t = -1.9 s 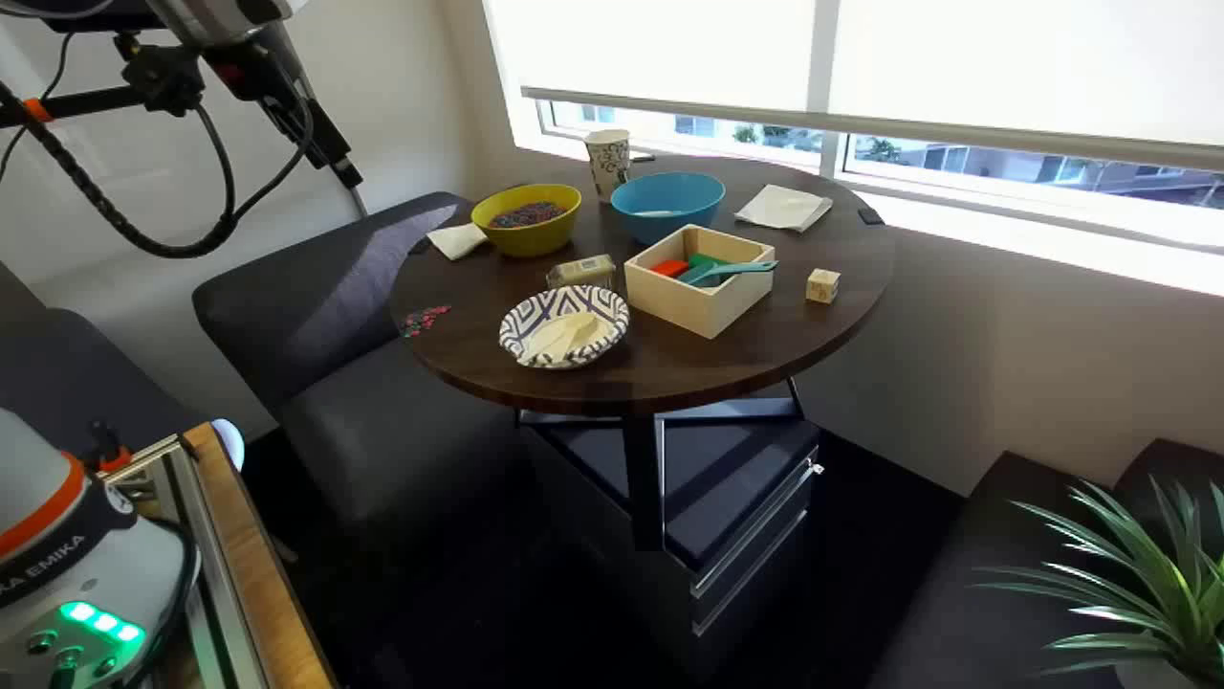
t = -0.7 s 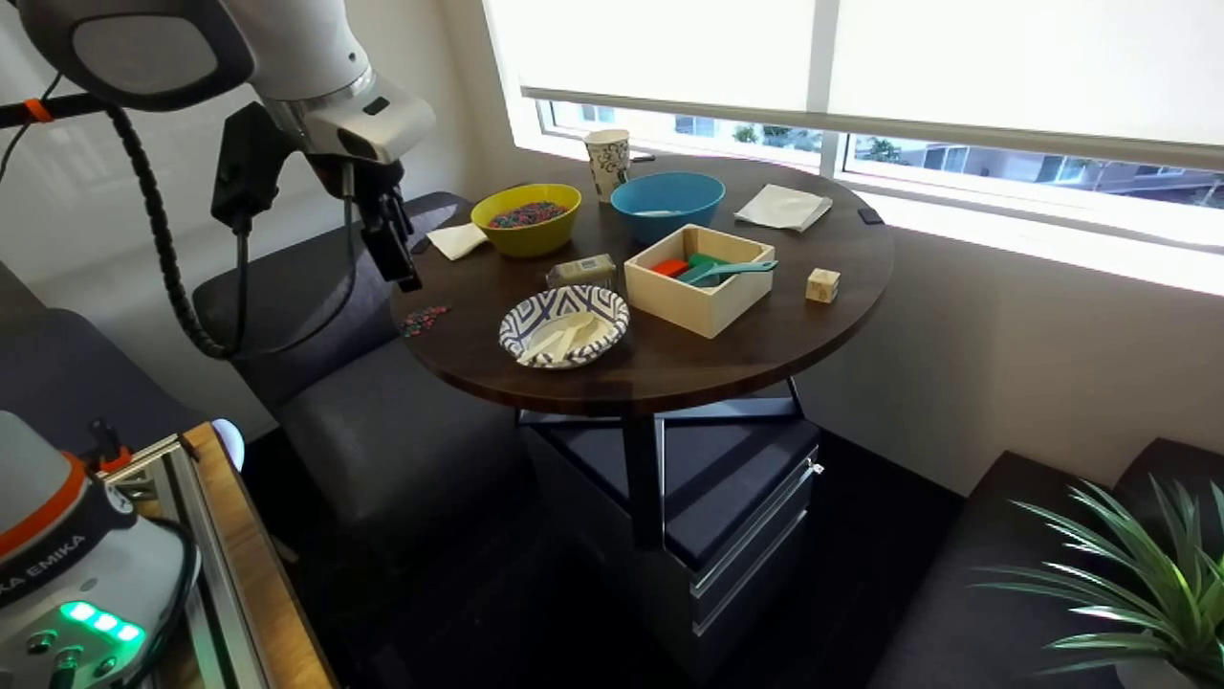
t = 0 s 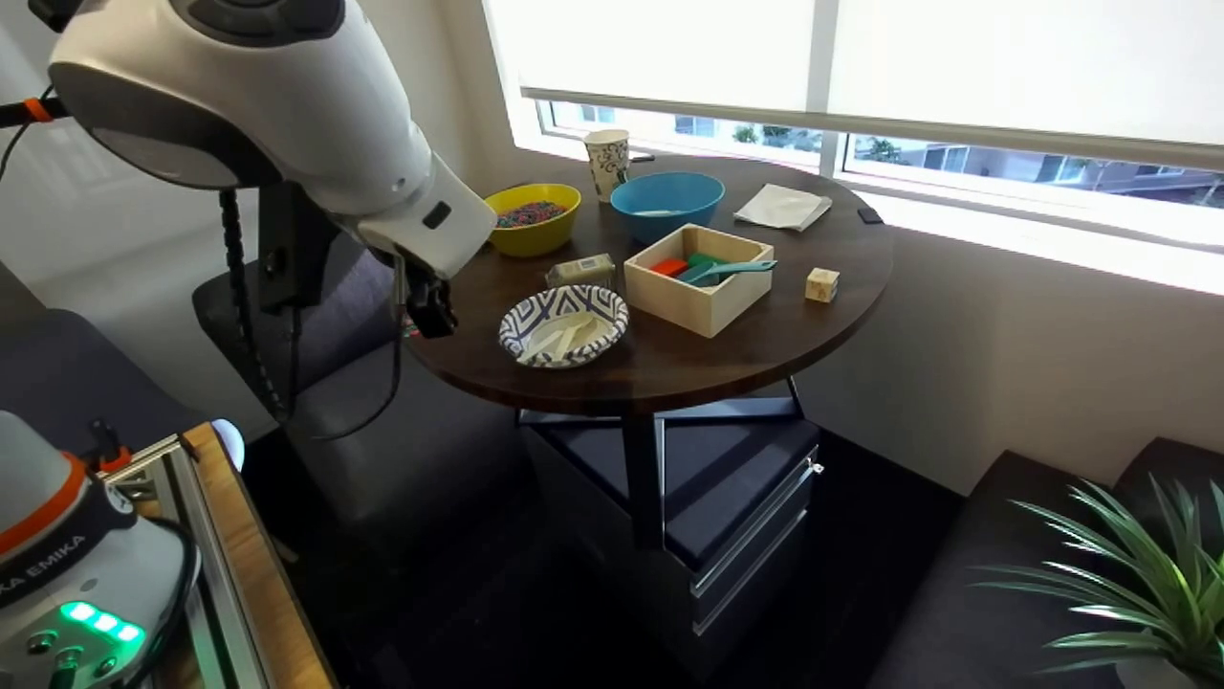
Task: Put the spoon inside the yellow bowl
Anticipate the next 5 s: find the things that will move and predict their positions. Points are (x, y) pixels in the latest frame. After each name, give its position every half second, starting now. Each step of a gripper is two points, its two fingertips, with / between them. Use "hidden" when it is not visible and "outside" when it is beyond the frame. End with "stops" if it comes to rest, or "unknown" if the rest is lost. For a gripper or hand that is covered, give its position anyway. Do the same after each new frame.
gripper: (446, 323)/(438, 254) (456, 330)/(449, 260) (455, 355)/(444, 270) (462, 367)/(451, 282) (486, 376)/(492, 293) (506, 384)/(520, 323) (526, 371)/(537, 329) (540, 364)/(546, 345) (547, 354)/(547, 353) (548, 371)/(555, 330) (558, 379)/(573, 296)

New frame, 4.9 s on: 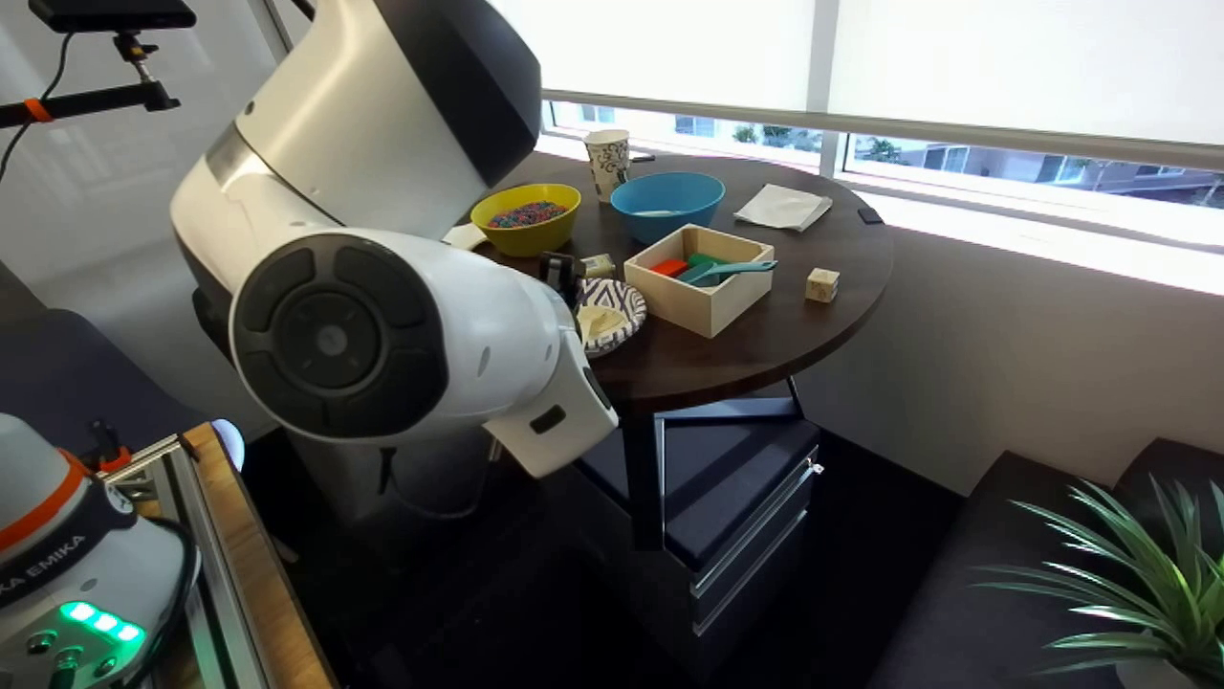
gripper: (556, 381)/(570, 306) (564, 377)/(578, 294) (572, 370)/(580, 288) (587, 353)/(588, 271) (590, 360)/(588, 281) (583, 360)/(578, 277) (551, 366)/(542, 282) (559, 354)/(557, 272) (572, 351)/(571, 270) (581, 345)/(581, 265) (594, 340)/(594, 289)

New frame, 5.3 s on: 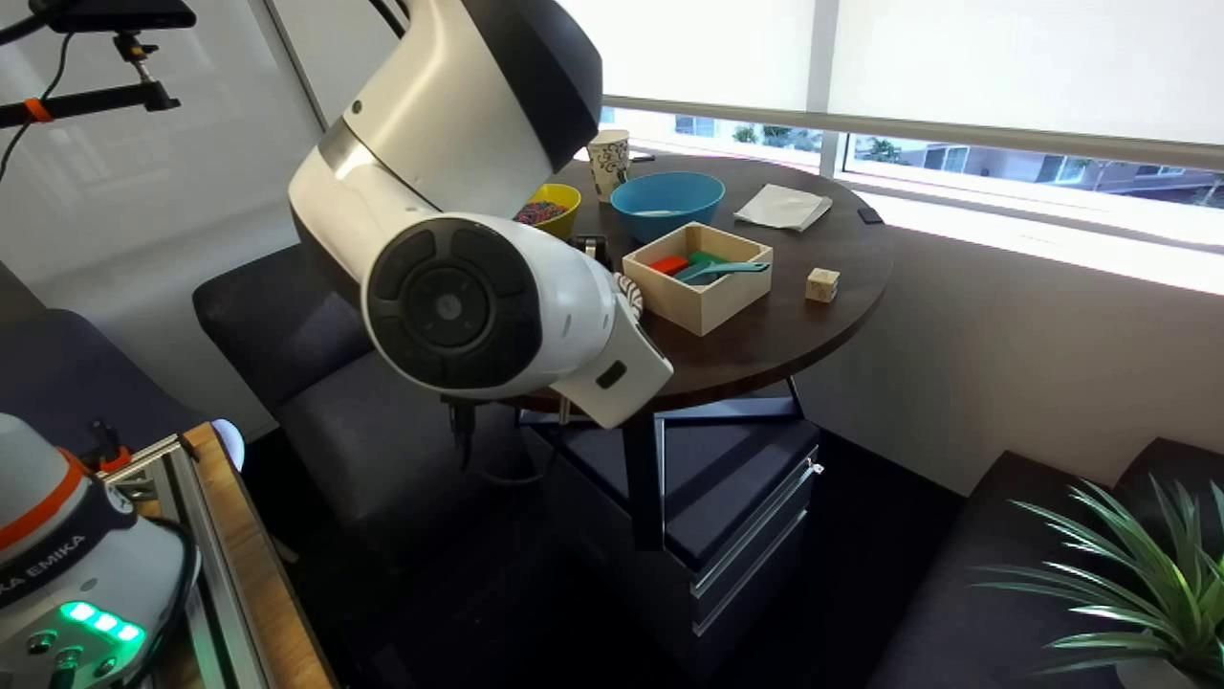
gripper: (601, 338)/(603, 297) (609, 353)/(613, 285) (611, 345)/(616, 274) (607, 334)/(610, 271) (614, 340)/(616, 281) (628, 337)/(629, 293) (627, 325)/(628, 312) (637, 307)/(637, 304) (649, 248)/(649, 243) (631, 200)/(630, 196) (606, 45)/(604, 40)

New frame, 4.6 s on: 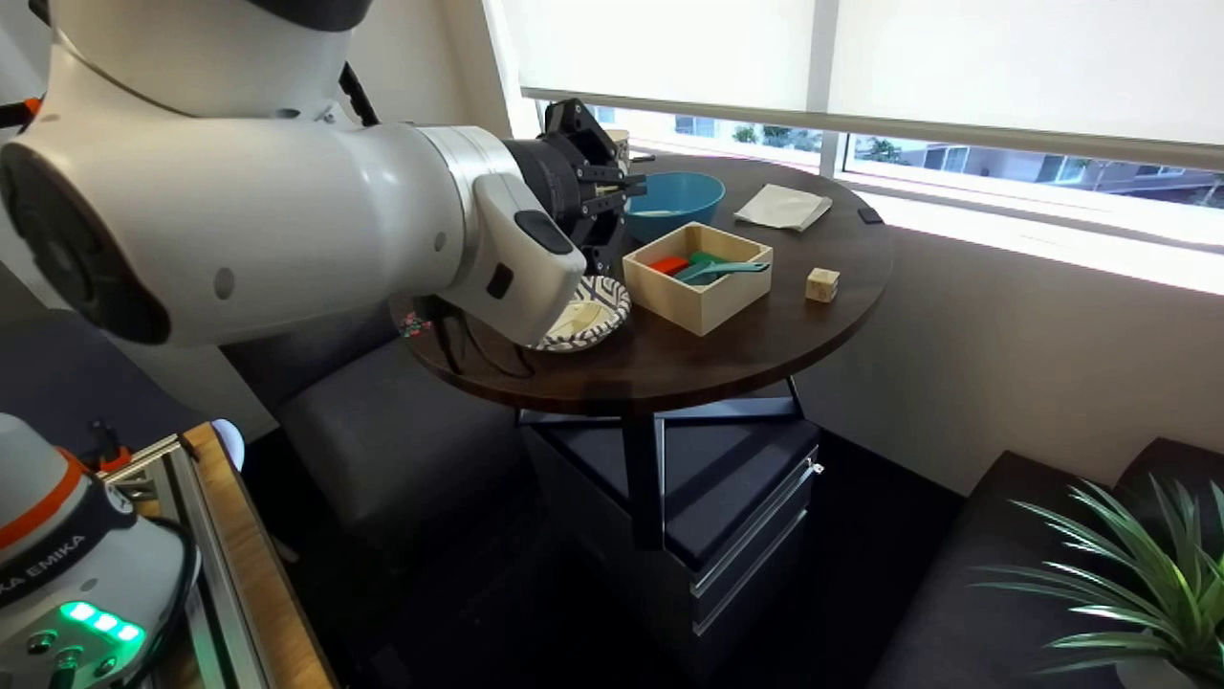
cream plastic spoon: hidden (511, 44) (510, 44) (499, 58) (492, 78) (497, 110) (543, 164) (565, 167) (558, 168) (551, 181) (544, 194)
gripper: (632, 192)/(631, 187) (586, 15)/(584, 10) outside outside (489, 24)/(486, 23) (509, 67)/(506, 66) (557, 133)/(555, 131) (589, 128)/(588, 126) (574, 129)/(572, 128) (578, 144)/(576, 143) (558, 160)/(556, 159)

